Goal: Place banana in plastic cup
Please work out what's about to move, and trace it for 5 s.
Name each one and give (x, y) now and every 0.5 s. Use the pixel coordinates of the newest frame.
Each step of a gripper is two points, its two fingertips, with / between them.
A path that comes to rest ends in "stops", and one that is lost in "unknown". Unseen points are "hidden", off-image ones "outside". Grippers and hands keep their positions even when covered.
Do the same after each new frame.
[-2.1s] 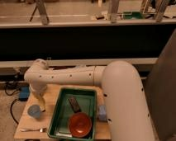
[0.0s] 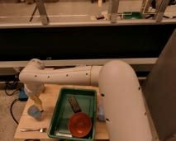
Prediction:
yellow banana: (38, 102) (37, 102) (37, 101) (37, 100) (35, 100) (32, 99) (29, 99) (29, 100) (30, 101) (31, 103) (32, 104)
robot's right gripper: (36, 98)/(32, 100) (36, 98)/(30, 101) (33, 98)/(32, 99) (33, 97)/(32, 97) (32, 94)/(31, 95) (26, 94)/(25, 94) (23, 95)/(22, 96) (23, 96)/(22, 97) (24, 97)/(23, 98) (25, 99)/(25, 100) (26, 99)/(25, 102)

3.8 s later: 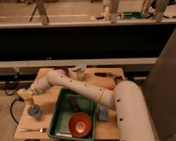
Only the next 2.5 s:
yellow banana: (30, 100) (31, 102) (31, 103) (32, 104) (31, 105) (30, 106)
robot's right gripper: (23, 97)/(23, 98) (25, 98)/(24, 99) (26, 100)/(25, 100) (27, 98)/(23, 105) (30, 95)/(23, 109) (32, 95)/(24, 108)

